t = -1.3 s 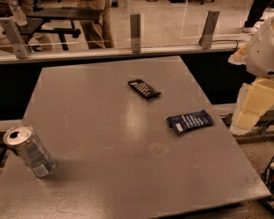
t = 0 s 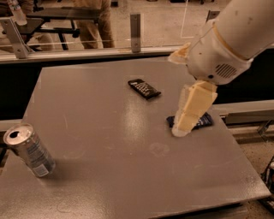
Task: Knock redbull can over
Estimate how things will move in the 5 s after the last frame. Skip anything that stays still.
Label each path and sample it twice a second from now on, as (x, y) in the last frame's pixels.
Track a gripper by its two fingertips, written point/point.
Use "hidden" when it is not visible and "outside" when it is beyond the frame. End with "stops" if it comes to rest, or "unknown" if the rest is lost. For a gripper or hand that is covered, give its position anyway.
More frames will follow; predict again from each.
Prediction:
silver and blue Red Bull can: (31, 151) (31, 151) (31, 151) (31, 151) (31, 151) (31, 151) (30, 152) (32, 150) (49, 126) (72, 117) (81, 115)
robot gripper with yellow fingers: (179, 133)/(170, 59) (143, 144)/(135, 69) (106, 154)/(101, 78) (76, 162)/(72, 87) (57, 170)/(54, 95) (36, 181)/(31, 103) (24, 175)/(21, 121) (21, 161)/(21, 133) (40, 136)/(39, 109) (66, 129)/(63, 103) (76, 129)/(72, 103)

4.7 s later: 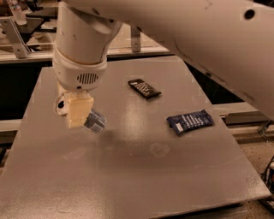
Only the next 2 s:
silver and blue Red Bull can: (80, 114) (81, 116) (79, 120) (78, 130) (81, 148)
robot gripper with yellow fingers: (75, 126)/(71, 101) (76, 131)/(72, 104) (76, 136)/(70, 109) (80, 147)/(65, 116) (95, 163)/(58, 120)

